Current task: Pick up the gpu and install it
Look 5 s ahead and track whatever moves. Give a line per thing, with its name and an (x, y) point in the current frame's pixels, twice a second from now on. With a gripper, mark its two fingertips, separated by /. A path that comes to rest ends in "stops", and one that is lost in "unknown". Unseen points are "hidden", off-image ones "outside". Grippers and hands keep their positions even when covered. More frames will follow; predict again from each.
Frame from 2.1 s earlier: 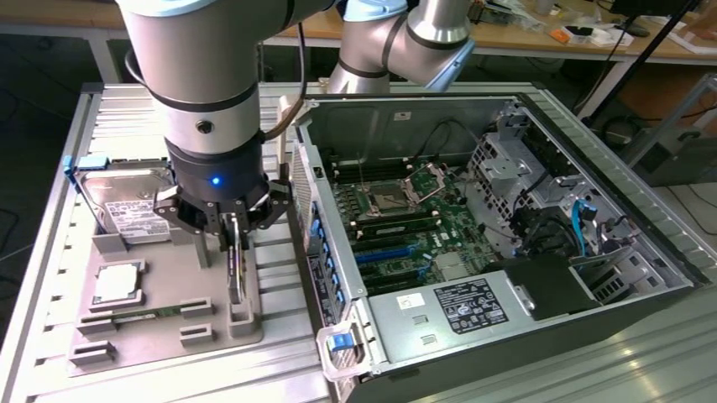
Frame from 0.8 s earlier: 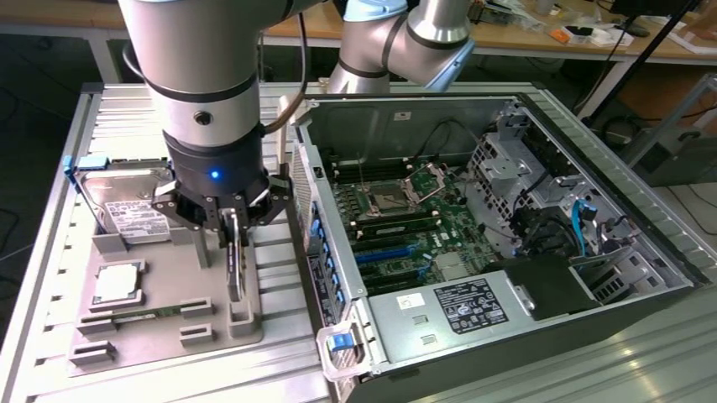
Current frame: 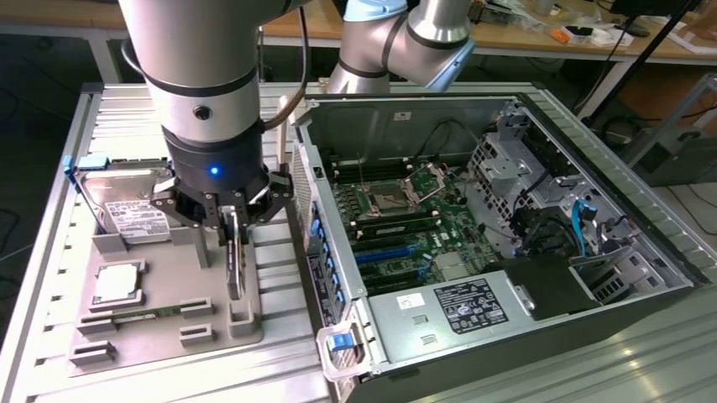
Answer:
graphics card: (235, 259) (235, 257) (234, 256) (234, 254) (234, 254) (234, 253) (234, 253) (234, 251) (233, 248) (233, 245) (232, 242)
gripper: (242, 238)/(227, 239) (242, 236)/(227, 238) (242, 235)/(227, 236) (242, 233)/(226, 235) (242, 233)/(226, 234) (242, 232)/(226, 234) (242, 231)/(226, 233) (241, 230)/(226, 231) (241, 227)/(225, 228) stops

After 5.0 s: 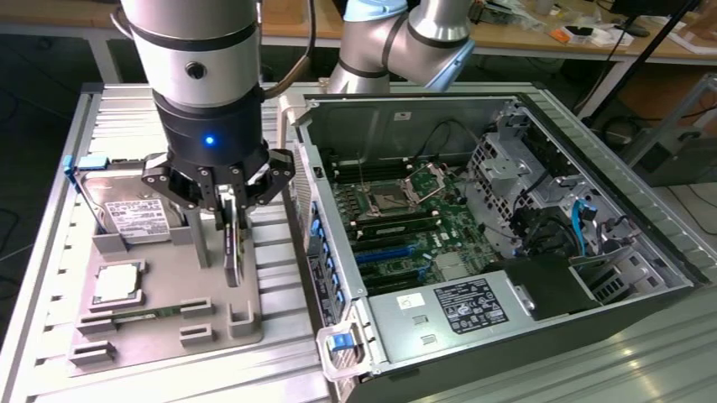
graphics card: (232, 242) (232, 237) (231, 233) (231, 228) (231, 226) stops
gripper: (241, 222)/(225, 224) (240, 217)/(224, 219) (240, 212)/(223, 213) (239, 207)/(222, 208) (239, 206)/(222, 207) stops

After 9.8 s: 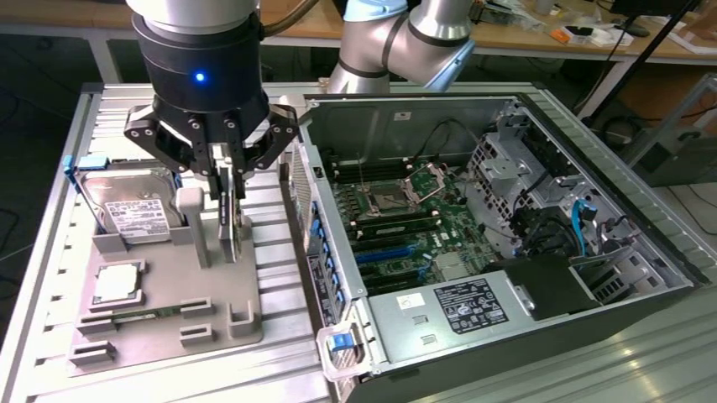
graphics card: (229, 210) (229, 210) (229, 209) (229, 208) (228, 206) (228, 203) (227, 200) (227, 197) stops
gripper: (238, 191)/(220, 192) (238, 190)/(219, 191) (238, 190)/(219, 191) (237, 189)/(219, 190) (237, 187)/(219, 188) (237, 184)/(219, 185) (237, 182)/(218, 183) (236, 179)/(218, 180) stops

